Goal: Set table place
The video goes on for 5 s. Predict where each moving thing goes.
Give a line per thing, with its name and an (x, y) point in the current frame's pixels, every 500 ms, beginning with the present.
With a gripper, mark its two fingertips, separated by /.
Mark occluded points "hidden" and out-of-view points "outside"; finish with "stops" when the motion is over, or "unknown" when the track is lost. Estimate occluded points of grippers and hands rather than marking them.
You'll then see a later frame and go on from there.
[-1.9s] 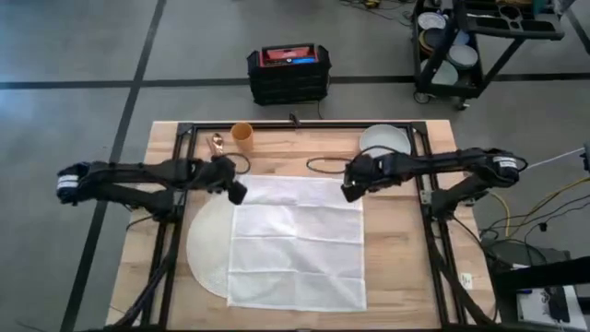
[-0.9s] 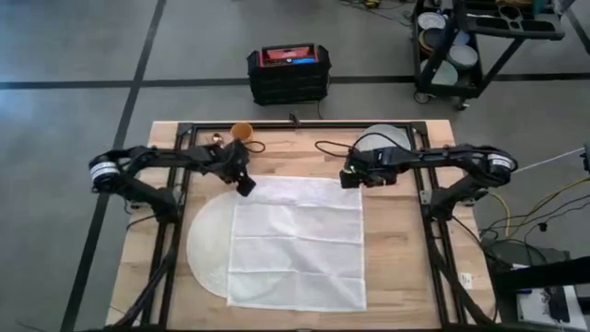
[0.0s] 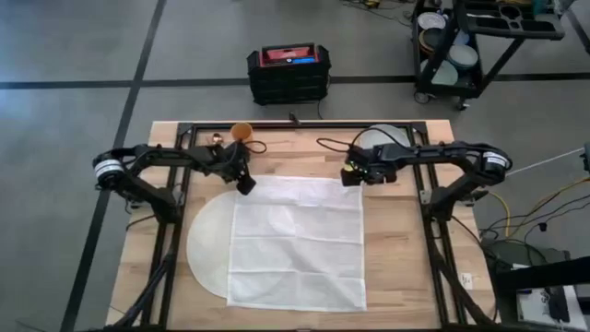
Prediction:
white cloth napkin: (298, 243) (296, 240) (295, 238) (293, 235) stops
right gripper: (349, 184)/(348, 171) (348, 182)/(348, 172) (348, 180)/(347, 172) (347, 178)/(347, 173) (344, 176)/(344, 170) (340, 174)/(342, 166) (341, 172)/(342, 160) (341, 174)/(342, 162) (341, 176)/(341, 167) stops

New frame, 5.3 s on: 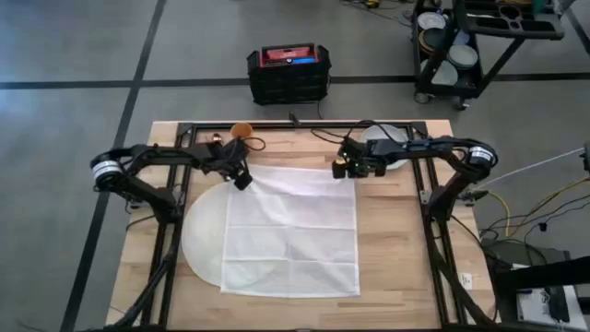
white cloth napkin: (290, 231) (289, 226) (289, 215) (290, 213) (289, 217) (290, 220) (289, 219) (291, 228) (291, 236) (291, 242) (289, 241)
left gripper: (245, 178)/(249, 175) (242, 166)/(246, 163) (232, 156)/(235, 153) (223, 155)/(227, 152) (219, 158)/(223, 155) (220, 172)/(224, 169) (219, 169)/(223, 166) (236, 190)/(240, 188) (237, 214)/(241, 212) (233, 228)/(237, 225) (222, 219)/(225, 216)
right gripper: (340, 174)/(340, 171) (339, 166)/(339, 162) (344, 152)/(343, 148) (347, 153)/(346, 149) (348, 167)/(348, 163) (353, 175)/(352, 172) (358, 179)/(357, 175) (341, 190)/(340, 187) (346, 206)/(345, 202) (355, 217)/(355, 214) (359, 215)/(358, 211)

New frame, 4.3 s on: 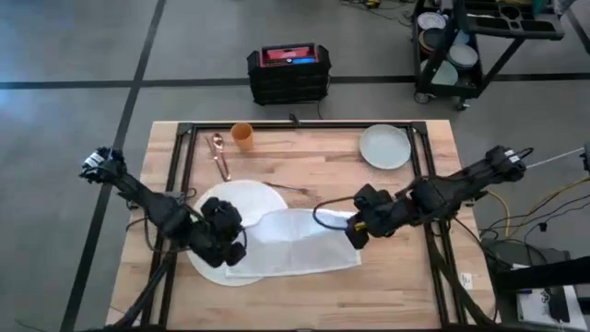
white cloth napkin: (291, 243) (289, 241) (288, 240) (289, 243) (289, 243) (287, 240) (281, 238) stops
left gripper: (238, 231)/(242, 229) (226, 223)/(230, 220) (215, 214)/(218, 211) (218, 220)/(222, 218) (218, 226)/(222, 223) (212, 215)/(215, 212) (206, 206)/(210, 203) stops
right gripper: (354, 219)/(353, 215) (358, 216)/(357, 212) (361, 213)/(360, 209) (362, 215)/(361, 211) (359, 225)/(355, 213) (352, 215)/(350, 206) (351, 198)/(348, 190) (348, 187)/(346, 174) (331, 193)/(328, 180) (307, 195)/(305, 182) (284, 198)/(281, 185)

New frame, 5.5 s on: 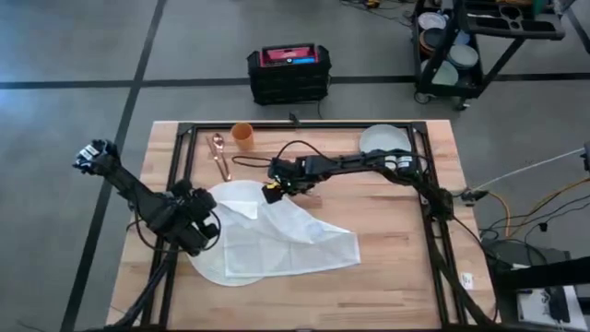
right gripper: (270, 199)/(267, 186) (269, 200)/(267, 188) (267, 202)/(265, 192) (269, 199)/(268, 193) (271, 197)/(270, 193) (271, 196)/(270, 192) (271, 196)/(270, 192) (272, 193)/(271, 190) (287, 193)/(287, 189) (309, 188)/(308, 184) (323, 184)/(322, 180)

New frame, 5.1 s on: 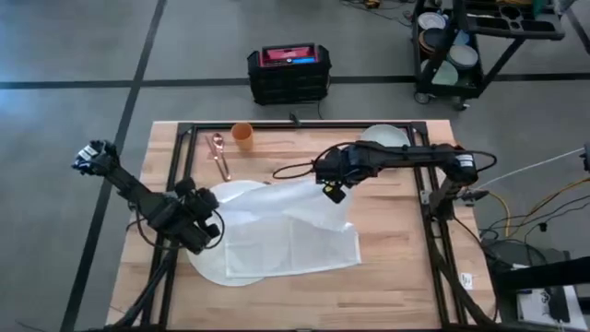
white cloth napkin: (284, 230) (289, 225) (289, 224) (289, 224) (289, 224) (289, 224) (289, 224) (289, 223) stops
left gripper: (212, 206)/(216, 203) (217, 196)/(220, 194) (219, 191)/(223, 188) stops
right gripper: (325, 184)/(324, 180) (331, 172)/(330, 169) (332, 172)/(328, 164) (321, 172)/(317, 160) (309, 171)/(306, 159) (306, 169)/(304, 158) (306, 168)/(305, 159) (307, 167)/(307, 161) (308, 167)/(308, 163) (312, 163)/(312, 160) (318, 159)/(318, 155)

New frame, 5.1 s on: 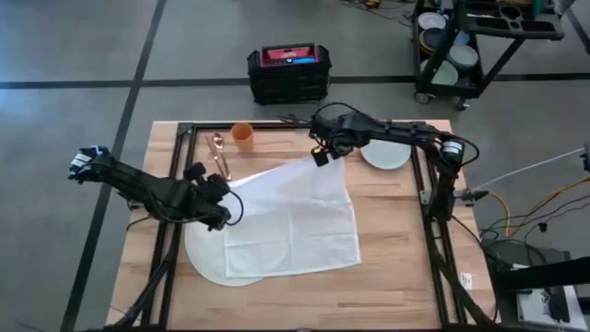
white cloth napkin: (290, 219) (290, 217) (290, 216) (291, 218) (291, 224) (290, 229) (290, 233) (291, 237) stops
left gripper: (222, 188)/(226, 185) (223, 184)/(227, 182) (222, 181)/(226, 178) (223, 184)/(227, 181) (223, 188)/(226, 185) (223, 189)/(226, 187) (224, 194)/(227, 192) (227, 205)/(231, 202) (232, 219)/(236, 216) stops
right gripper: (319, 158)/(319, 154) (324, 156)/(324, 152) (327, 156)/(327, 152) (329, 161)/(328, 158) (329, 176)/(328, 173) (329, 187)/(328, 184) (330, 196)/(329, 193) (330, 204)/(329, 201) (329, 211)/(328, 207) (331, 220)/(330, 217) (335, 225)/(334, 221)

